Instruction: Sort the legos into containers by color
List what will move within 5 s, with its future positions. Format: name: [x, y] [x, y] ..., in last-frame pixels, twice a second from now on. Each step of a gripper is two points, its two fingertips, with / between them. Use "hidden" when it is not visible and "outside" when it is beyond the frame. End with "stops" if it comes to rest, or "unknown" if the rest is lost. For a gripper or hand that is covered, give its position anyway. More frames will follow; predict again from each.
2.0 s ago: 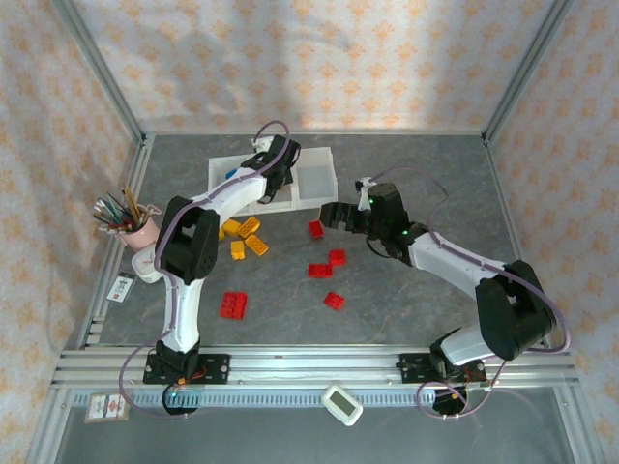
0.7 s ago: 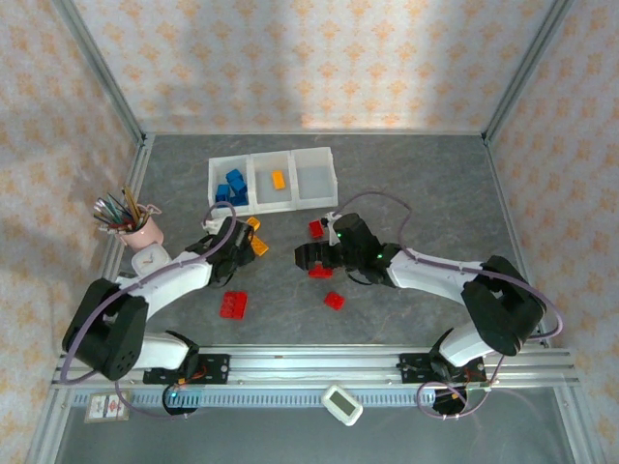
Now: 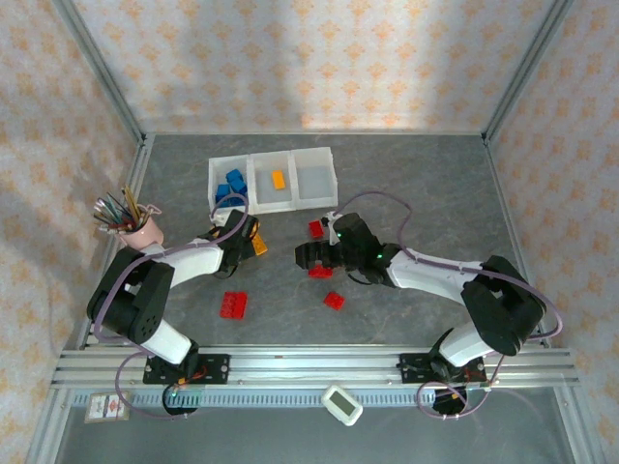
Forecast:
robot's left gripper: [229, 248]/[243, 244] [229, 244]/[239, 241] [251, 216]/[261, 213] [267, 183]/[277, 180] [261, 175]/[278, 170] [256, 198]/[276, 193] [243, 242]/[265, 235] [249, 249]/[267, 242] [255, 244]/[265, 241] [265, 214]/[274, 211] [269, 177]/[277, 173]
robot's right gripper: [298, 253]/[326, 248] [297, 251]/[324, 246] [312, 232]/[340, 232] [326, 219]/[354, 223] [325, 218]/[353, 221] [318, 228]/[346, 228] [302, 251]/[329, 246] [303, 249]/[331, 245] [303, 251]/[330, 246] [309, 228]/[337, 227] [315, 218]/[343, 219]

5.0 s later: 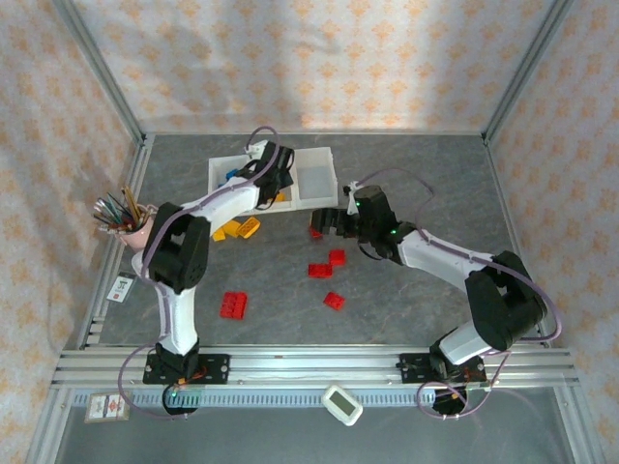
yellow rectangular brick: [249, 227] [249, 227] [249, 227] [249, 228] [249, 229] [251, 229] hidden [259, 239] hidden hidden hidden
robot's left gripper: [269, 177]/[277, 173] [261, 181]/[277, 175] [244, 214]/[265, 209] [245, 217]/[268, 216] [244, 212]/[268, 212] [244, 220]/[269, 221] [255, 228]/[279, 228] [249, 229]/[274, 225] [255, 237]/[270, 234] [257, 222]/[269, 219] [263, 177]/[276, 174]
robot's right gripper: [315, 218]/[343, 219] [314, 214]/[342, 214] [310, 225]/[337, 224] [311, 230]/[338, 229] [311, 230]/[339, 229] [312, 231]/[340, 229] [312, 231]/[340, 229] [313, 233]/[341, 231] [313, 234]/[341, 231] [315, 229]/[343, 227] [318, 208]/[346, 209]

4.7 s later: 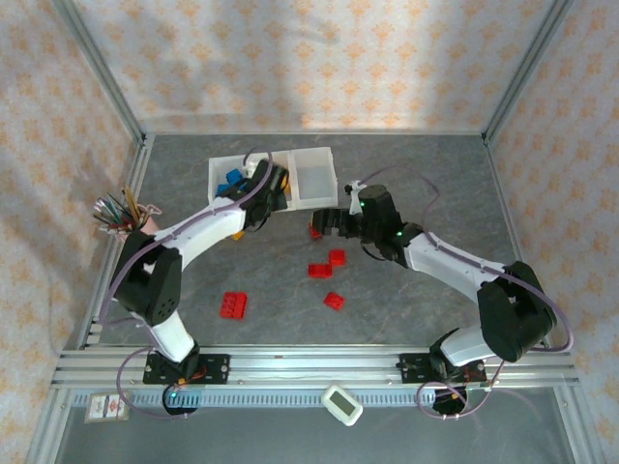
small yellow brick: [234, 231] [234, 231] [234, 231] hidden hidden hidden hidden hidden hidden [265, 188] [265, 188]
robot's left gripper: [263, 198]/[274, 195] [261, 178]/[277, 175] [242, 191]/[261, 185] [224, 239]/[245, 229] [229, 239]/[248, 228] [230, 234]/[241, 228] [236, 239]/[244, 234] [258, 198]/[267, 194] [257, 186]/[273, 180] [243, 186]/[263, 178] [212, 225]/[236, 214]
robot's right gripper: [316, 218]/[343, 217] [317, 205]/[345, 205] [308, 218]/[337, 215] [295, 248]/[322, 240] [295, 247]/[322, 240] [296, 248]/[322, 240] [295, 243]/[322, 236] [312, 219]/[340, 220] [312, 216]/[340, 215] [309, 220]/[337, 217] [289, 247]/[316, 239]

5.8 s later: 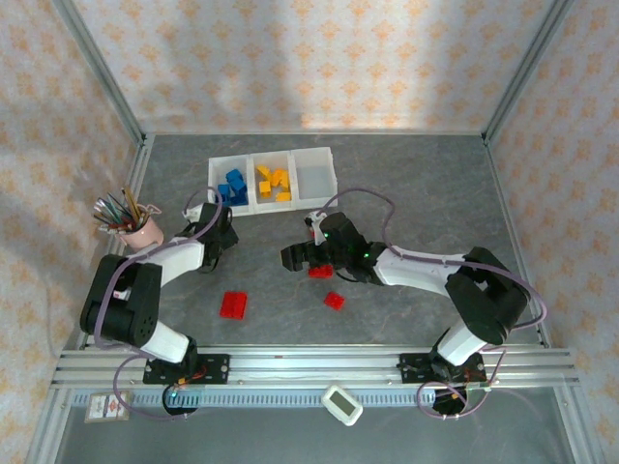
robot's left gripper: [202, 244]/[224, 233] [211, 236]/[226, 231] [216, 238]/[225, 234] [240, 234]/[248, 232] [266, 180]/[274, 178] [261, 175]/[279, 170] [253, 215]/[280, 209] [249, 248]/[280, 240] [247, 248]/[277, 239] [247, 248]/[276, 238] [255, 230]/[284, 220]
robot's right gripper: [284, 255]/[310, 246] [283, 254]/[310, 245] [281, 251]/[307, 242] [288, 237]/[316, 230] [313, 215]/[341, 216] [317, 216]/[347, 216] [320, 226]/[350, 224] [310, 230]/[338, 226] [310, 231]/[328, 227] [313, 229]/[321, 228] [309, 189]/[318, 188]

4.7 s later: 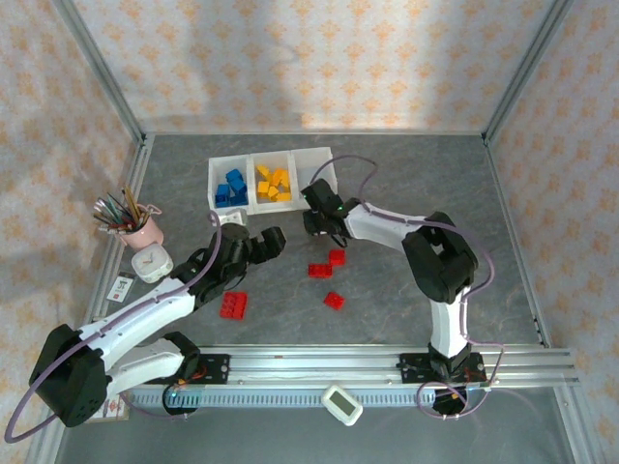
red square brick: [337, 257] [337, 257] [337, 257] [337, 257] [337, 257] [337, 257] hidden hidden [314, 190] stops
robot's left gripper: [249, 243]/[278, 233] [257, 226]/[287, 216] [259, 220]/[289, 209] [262, 224]/[291, 216] [263, 251]/[291, 244] [261, 254]/[289, 246] [261, 253]/[288, 245] [261, 233]/[289, 224] [251, 220]/[279, 208] [254, 215]/[282, 204] [263, 230]/[290, 221]
robot's right gripper: [312, 222]/[320, 220] [309, 177]/[318, 176] [308, 174]/[322, 173] [323, 186]/[344, 185] [328, 244]/[354, 243] [325, 253]/[347, 252] [330, 252]/[341, 252] [322, 203]/[333, 204] [308, 171]/[323, 171] [311, 178]/[332, 177] [323, 218]/[348, 216]

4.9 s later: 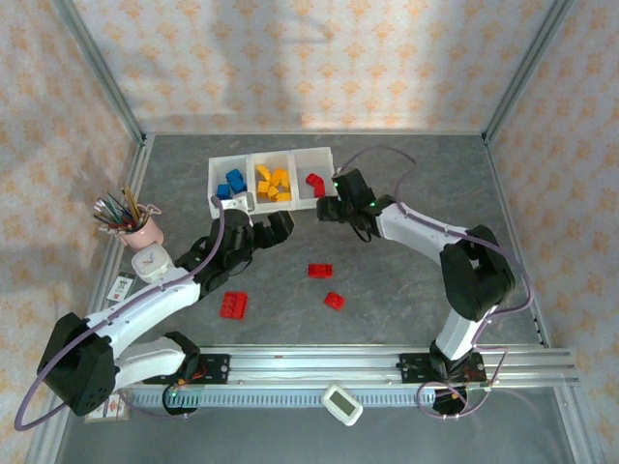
red rectangular brick: [320, 271] [320, 271] hidden hidden hidden hidden hidden hidden hidden [322, 175] [322, 175]
robot's left gripper: [260, 225]/[288, 216] [253, 250]/[280, 240] [244, 252]/[271, 240] [244, 253]/[270, 242] [244, 254]/[270, 242] [249, 244]/[277, 233] [252, 227]/[281, 216] [252, 226]/[281, 215] [257, 243]/[284, 232] [250, 254]/[276, 242] [245, 257]/[271, 245]
robot's right gripper: [323, 207]/[347, 206] [316, 255]/[344, 248] [308, 280]/[336, 269] [321, 269]/[348, 262] [327, 264]/[337, 261] [319, 217]/[328, 217] [311, 168]/[324, 169] [312, 179]/[331, 179] [321, 233]/[345, 229] [325, 286]/[351, 279] [316, 308]/[337, 300]

